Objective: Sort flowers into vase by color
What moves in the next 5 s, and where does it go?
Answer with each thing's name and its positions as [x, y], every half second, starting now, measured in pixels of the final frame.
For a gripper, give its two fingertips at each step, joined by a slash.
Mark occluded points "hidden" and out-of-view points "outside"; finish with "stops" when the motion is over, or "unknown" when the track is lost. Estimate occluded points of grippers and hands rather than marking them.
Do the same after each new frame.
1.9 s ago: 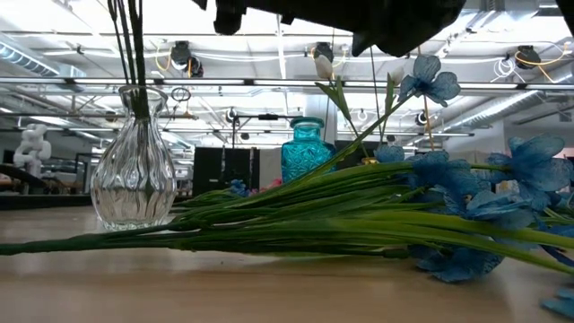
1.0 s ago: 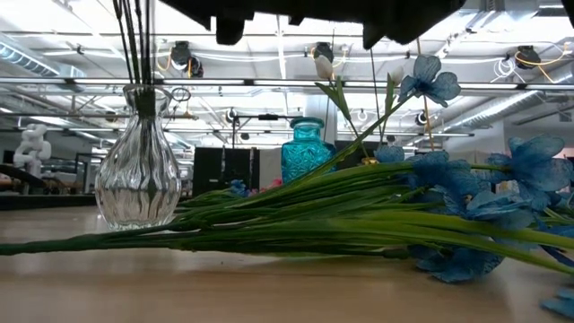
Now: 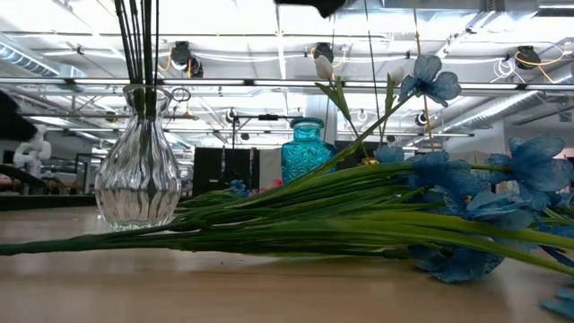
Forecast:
robot's left gripper: [28, 131]/[3, 108] [81, 182]/[88, 182] [100, 172]/[107, 178] [106, 177]/[110, 189] [102, 167]/[107, 176] [151, 150]/[157, 155] [202, 164]/[207, 164] [219, 184]/[223, 183] [218, 202]/[223, 205] [219, 209]/[222, 212] [227, 191]/[227, 192]
robot's right gripper: outside/[276, 1] [363, 23]/[336, 43] [362, 27]/[340, 41] [368, 31]/[348, 43] [364, 27]/[344, 39] [352, 14]/[333, 26] [353, 15]/[334, 27] [357, 9]/[337, 23] stops

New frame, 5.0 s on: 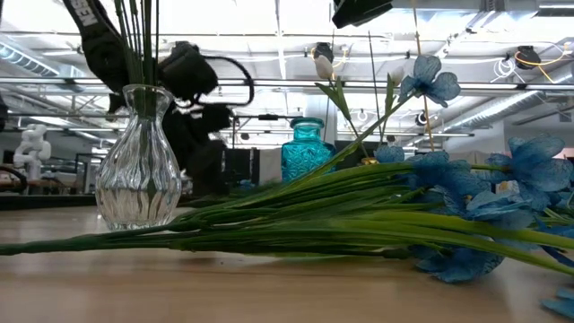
pink flower bunch: [240, 191] [246, 112] [239, 35] [208, 16] [202, 12] [202, 11] [205, 8] stops
robot's left gripper: [227, 191]/[227, 192] [233, 119]/[233, 119] [238, 32]/[238, 31] [215, 1]/[215, 1] outside outside outside stops
robot's right gripper: [356, 9]/[337, 23] [356, 9]/[337, 23] [353, 5]/[334, 20] [352, 4]/[332, 18] outside/[328, 13] outside/[328, 14] outside outside outside outside outside

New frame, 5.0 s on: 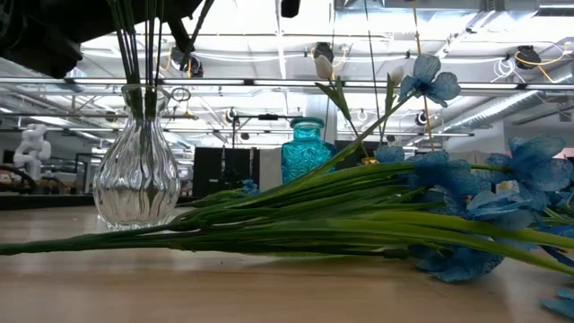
pink flower bunch: [208, 5] [218, 5] [227, 5] [232, 4] [233, 4] [222, 4] [217, 5] [217, 8] [214, 13] [211, 19] [201, 26]
robot's left gripper: outside outside outside outside outside [224, 31]/[222, 9] [227, 44]/[226, 22] [228, 49]/[228, 28] stops

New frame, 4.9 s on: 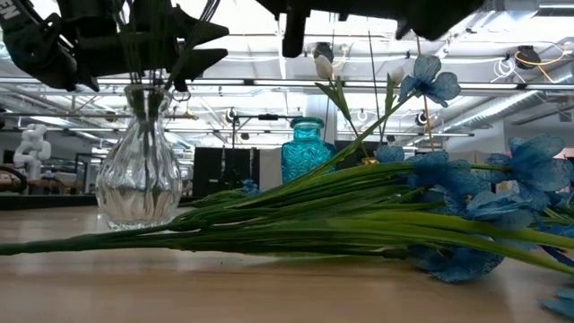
clear ribbed glass vase: [139, 161] [162, 162] stops
flower bunch with long green stems: [143, 58] [162, 66] stops
pink flower bunch: [201, 25] [199, 29] [186, 54] [187, 57] [189, 61] stops
robot's left gripper: [228, 50]/[228, 29] [228, 50]/[228, 29] [228, 52]/[229, 33] [229, 57]/[230, 38] [229, 58]/[231, 40] [229, 58]/[231, 40] [224, 59]/[226, 42] [213, 89]/[217, 75] [205, 119]/[210, 110] [200, 156]/[208, 151] [209, 152]/[216, 148]
robot's right gripper: outside outside [192, 13]/[194, 21] outside/[196, 23] outside/[194, 39] outside/[212, 49] [255, 14]/[264, 54] [374, 42]/[363, 69] [405, 61]/[388, 88] [417, 72]/[393, 87] [450, 80]/[433, 107]

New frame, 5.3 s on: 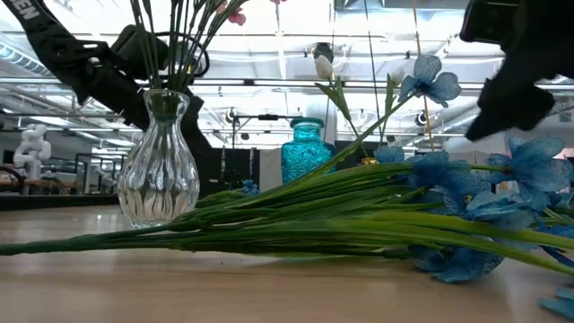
white tulip: hidden hidden hidden hidden [457, 152] [471, 83] [475, 13] [430, 11] hidden [374, 13] [383, 22]
robot's right gripper: [488, 101]/[469, 138] [526, 177]/[509, 198] [522, 247]/[514, 244] [510, 249]/[507, 245] [507, 196]/[507, 196] outside outside outside outside outside [378, 15]/[378, 15]

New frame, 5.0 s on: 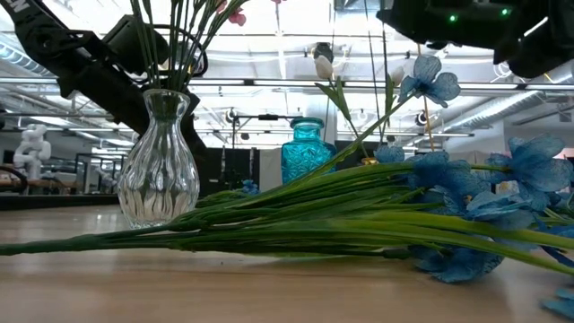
white tulip: [383, 22] [377, 38] [370, 48] [364, 61] [361, 69] [360, 76] [351, 112] [352, 110] stops
robot's right gripper: [378, 15]/[378, 15] [371, 29]/[371, 29] [364, 43]/[364, 43] [358, 55]/[358, 55] [356, 60]/[356, 60] [354, 67]/[354, 67] [348, 77]/[352, 79] [343, 80]/[350, 81] [343, 80]/[350, 80] [339, 79]/[342, 80] [348, 82]/[350, 81]

